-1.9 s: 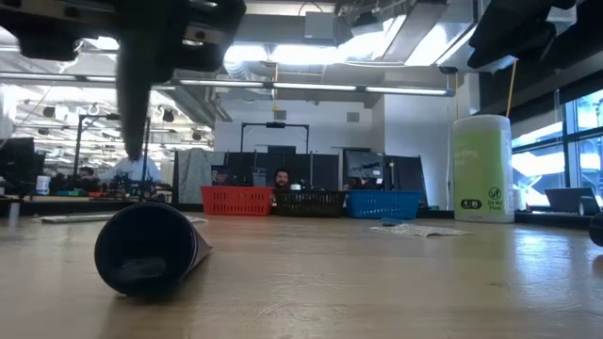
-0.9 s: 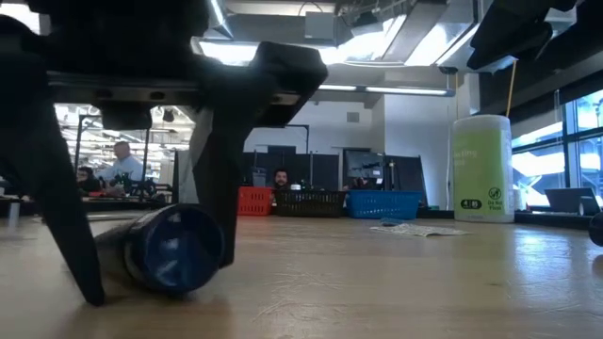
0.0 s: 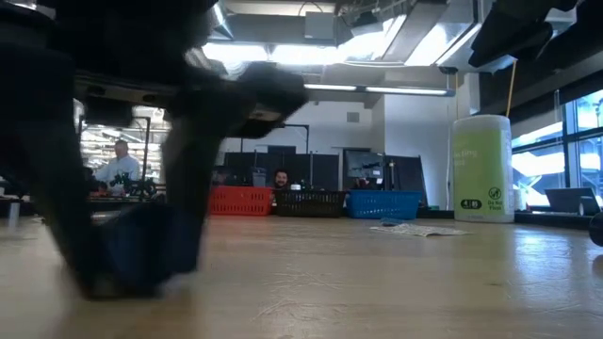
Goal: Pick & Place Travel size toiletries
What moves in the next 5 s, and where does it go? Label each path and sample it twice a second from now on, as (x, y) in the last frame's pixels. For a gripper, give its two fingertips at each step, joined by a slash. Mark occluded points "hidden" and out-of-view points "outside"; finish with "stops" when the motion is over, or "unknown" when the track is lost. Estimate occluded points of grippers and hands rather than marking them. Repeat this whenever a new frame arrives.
dark blue toiletry tube: (138, 250) (168, 57) hidden hidden hidden hidden hidden hidden hidden hidden hidden
robot's left gripper: (188, 264)/(107, 281) outside outside outside outside outside outside outside outside outside outside
robot's right gripper: (476, 51)/(473, 64) (474, 15)/(468, 28) outside outside outside outside outside outside outside outside outside

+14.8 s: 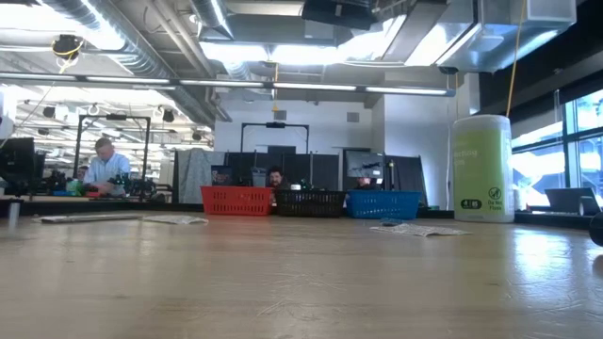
robot's right gripper: outside outside outside outside outside outside outside outside outside outside (476, 95)/(476, 95)

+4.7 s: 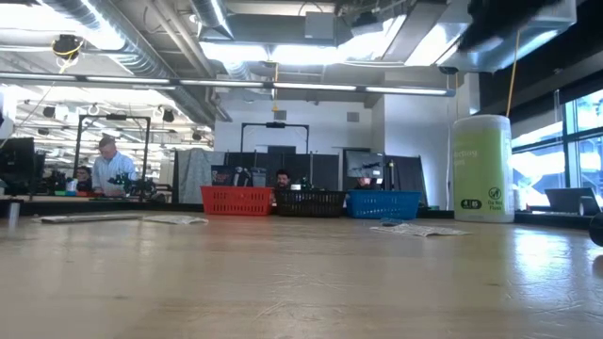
dark blue toiletry tube: hidden hidden hidden (297, 30) (272, 78) (250, 106) (241, 119) (233, 136) (231, 148) (229, 158) (226, 172)
robot's left gripper: outside outside outside (274, 19)/(274, 19) (268, 63)/(268, 63) (242, 88)/(242, 88) (238, 106)/(238, 106) (229, 122)/(229, 122) (232, 135)/(232, 135) (229, 149)/(229, 149) (228, 164)/(228, 164)
robot's right gripper: (459, 49)/(458, 49) (482, 96)/(482, 96) (488, 86)/(486, 88) (490, 83)/(486, 87) (490, 82)/(485, 88) stops

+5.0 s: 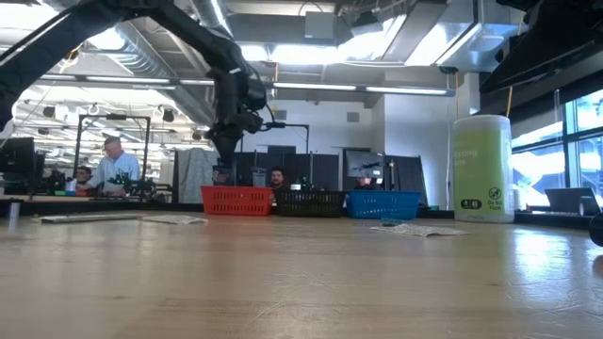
dark blue toiletry tube: (226, 172) (227, 176) (229, 182) (232, 196) hidden hidden hidden hidden hidden hidden hidden
robot's left gripper: (228, 164)/(228, 164) (229, 169)/(229, 169) (229, 177)/(229, 177) (232, 166)/(235, 165) (238, 115)/(243, 112) (273, 25)/(276, 18) outside outside (214, 17)/(211, 12) (193, 7)/(190, 3) (193, 6)/(189, 1)
robot's right gripper: (493, 79)/(482, 91) (492, 80)/(483, 90) (492, 81)/(483, 89) (491, 81)/(484, 89) (490, 82)/(484, 88) (501, 81)/(492, 87) (523, 75)/(506, 85) (491, 14)/(473, 36) (458, 38)/(450, 55) (526, 152)/(523, 159) outside

